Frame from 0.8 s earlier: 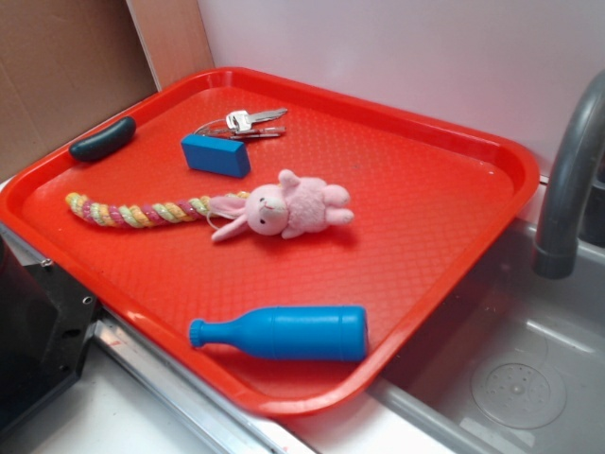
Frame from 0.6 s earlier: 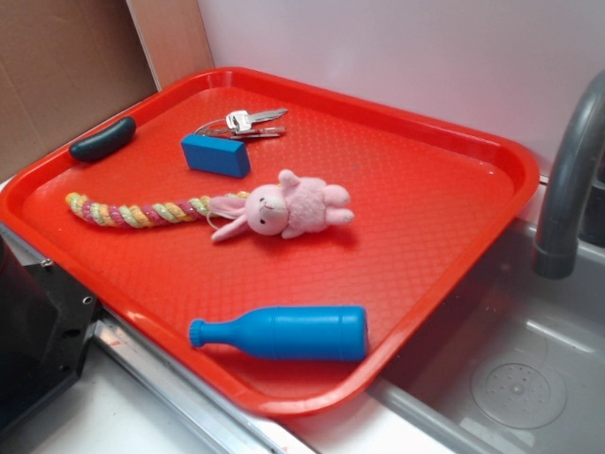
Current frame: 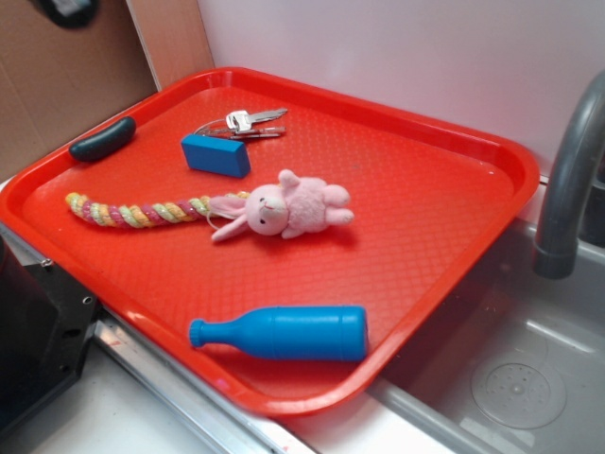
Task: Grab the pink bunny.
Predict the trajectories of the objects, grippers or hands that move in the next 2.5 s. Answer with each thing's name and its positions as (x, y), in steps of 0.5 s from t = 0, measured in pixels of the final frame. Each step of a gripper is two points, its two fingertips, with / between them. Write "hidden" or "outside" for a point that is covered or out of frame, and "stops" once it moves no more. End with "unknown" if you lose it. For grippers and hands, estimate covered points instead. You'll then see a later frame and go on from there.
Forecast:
pink plush bunny: (285, 206) (285, 206) (285, 206) (287, 196) (274, 174) (239, 95)
robot's right gripper: outside/(91, 14) (180, 61)/(215, 95) (275, 145)/(306, 188) (301, 191)/(325, 236) (299, 191)/(317, 222) (258, 99)/(290, 117)

